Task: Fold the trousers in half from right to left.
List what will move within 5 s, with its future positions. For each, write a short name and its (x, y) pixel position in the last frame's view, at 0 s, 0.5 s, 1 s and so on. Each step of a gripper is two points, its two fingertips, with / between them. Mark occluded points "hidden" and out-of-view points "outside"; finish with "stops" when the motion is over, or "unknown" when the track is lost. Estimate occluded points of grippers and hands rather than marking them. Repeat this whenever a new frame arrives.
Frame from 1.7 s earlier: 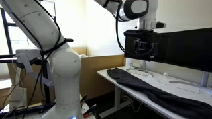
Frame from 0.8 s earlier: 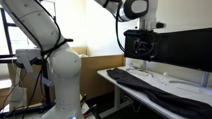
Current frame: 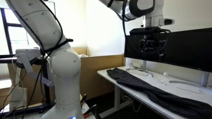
gripper: (158, 60)/(145, 57) (185, 56)/(166, 55) (198, 62)/(178, 59) outside/(197, 67) outside/(200, 67) outside/(198, 73) outside/(196, 84) outside/(196, 96) outside/(199, 103) outside/(198, 108) outside/(197, 111)

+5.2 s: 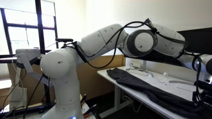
dark trousers: (162, 96) (162, 95) (162, 95) (161, 94) (159, 92) (157, 91) (155, 90) stops
gripper: (210, 118)/(197, 111) (200, 113)/(198, 111) (197, 106)/(196, 106) (185, 90)/(184, 89) (168, 79)/(166, 79) (154, 74)/(153, 74) (137, 70)/(137, 70) (126, 66)/(126, 65) (120, 64)/(120, 64) (116, 66)/(116, 66) (114, 67)/(114, 67)

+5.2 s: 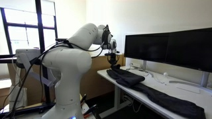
gripper: (114, 67)/(113, 67) (115, 67)/(112, 66) (122, 63)/(117, 63) (134, 61)/(128, 61) (148, 60)/(142, 60) (160, 61)/(152, 61) (174, 73)/(162, 71) (207, 99)/(183, 91) outside/(196, 99) outside/(200, 108) outside/(191, 105)

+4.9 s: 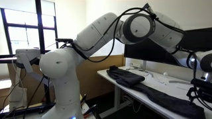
dark trousers: (154, 91) (154, 91) (152, 90) (150, 90) (148, 89) (144, 86) (139, 83) (135, 81) (131, 79) (129, 77) (127, 76)
gripper: outside/(192, 106) (202, 116)/(184, 106) (198, 116)/(184, 108) (193, 112)/(189, 109) (186, 106)/(184, 105) (176, 93)/(174, 92) (167, 84)/(165, 84) (154, 75)/(153, 75) (137, 69)/(136, 68) (128, 64)/(127, 63) (122, 61)/(121, 61)

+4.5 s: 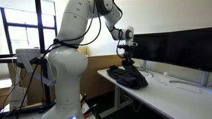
dark trousers: (129, 76) (127, 76) (125, 75) (124, 75) (124, 76) stops
gripper: (127, 63)/(127, 63) (122, 61)/(121, 61) (119, 64)/(118, 63) (117, 65)/(116, 65) (116, 66)/(115, 66) (117, 66)/(114, 66) (119, 64)/(114, 64) (120, 62)/(114, 62) (125, 59)/(119, 59) (134, 57)/(127, 57) (144, 55)/(136, 55)

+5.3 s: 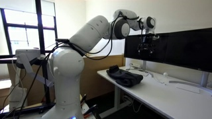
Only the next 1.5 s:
gripper: (150, 55)/(141, 55) (154, 55)/(144, 54) stops

